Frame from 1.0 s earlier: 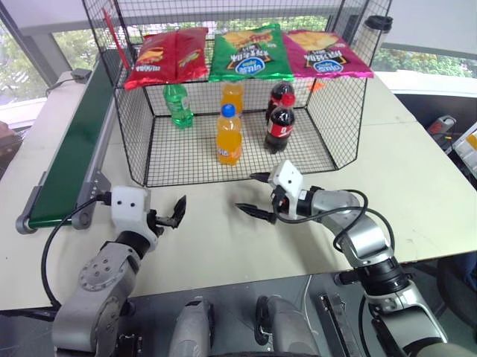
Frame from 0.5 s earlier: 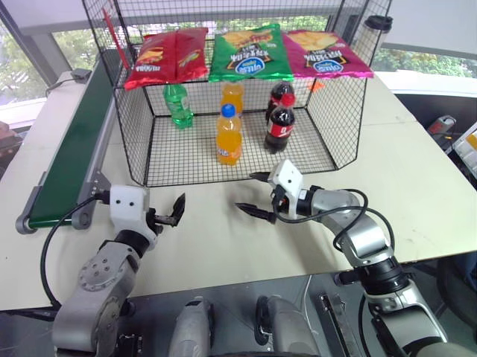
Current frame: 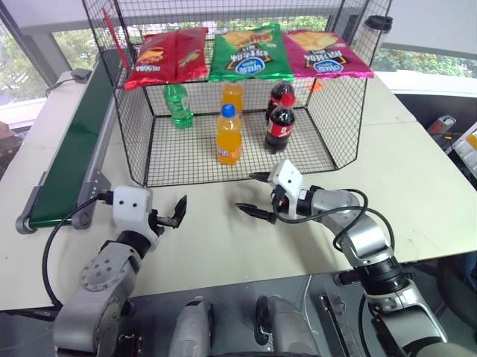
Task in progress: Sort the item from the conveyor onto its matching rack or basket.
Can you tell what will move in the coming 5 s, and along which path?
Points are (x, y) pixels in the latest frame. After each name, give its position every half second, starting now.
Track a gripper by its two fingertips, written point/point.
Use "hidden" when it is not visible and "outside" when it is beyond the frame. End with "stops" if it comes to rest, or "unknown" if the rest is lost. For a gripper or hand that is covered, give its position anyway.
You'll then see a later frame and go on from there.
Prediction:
green soda bottle with yellow cap: hidden hidden hidden (86, 68) (75, 88) (63, 113) (47, 144) (49, 162) (81, 152) (113, 141) (178, 132)
left gripper: (186, 195)/(139, 198) (188, 196)/(141, 199) (188, 194)/(141, 198) (183, 192)/(136, 196) (159, 186)/(110, 191) (113, 185)/(61, 192) (73, 176)/(26, 186) (82, 165)/(37, 175) (111, 155)/(66, 165) (140, 146)/(95, 154) (197, 140)/(162, 144)
right gripper: (249, 176)/(235, 204) (248, 176)/(234, 204) (249, 176)/(234, 204) (249, 177)/(235, 205) (248, 179)/(235, 209) (242, 179)/(230, 212) (234, 177)/(224, 214) (234, 174)/(224, 210) (243, 173)/(231, 206) (251, 173)/(238, 202) (253, 176)/(240, 205)

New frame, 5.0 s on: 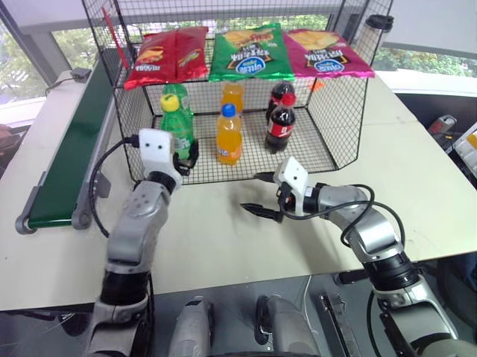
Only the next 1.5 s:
green soda bottle with yellow cap: (178, 132) (183, 142) stops
left gripper: (197, 140)/(162, 144) (198, 147)/(167, 150) (196, 138)/(162, 142) (180, 175)/(137, 179)

